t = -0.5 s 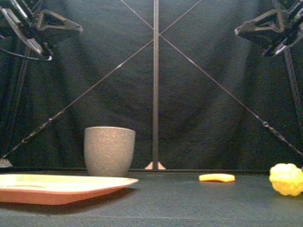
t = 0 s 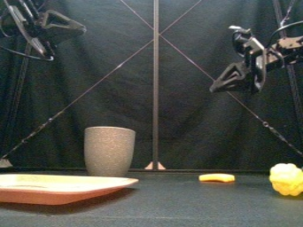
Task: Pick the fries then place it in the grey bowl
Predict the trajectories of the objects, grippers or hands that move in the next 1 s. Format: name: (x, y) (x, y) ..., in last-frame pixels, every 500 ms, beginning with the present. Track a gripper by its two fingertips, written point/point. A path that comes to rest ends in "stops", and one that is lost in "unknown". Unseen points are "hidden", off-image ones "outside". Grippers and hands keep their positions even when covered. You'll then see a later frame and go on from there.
left gripper: (86, 30)/(85, 29) (85, 34)/(85, 32) (87, 38)/(87, 37)
right gripper: (212, 91)/(211, 89) (210, 111)/(207, 101) (219, 138)/(214, 128)

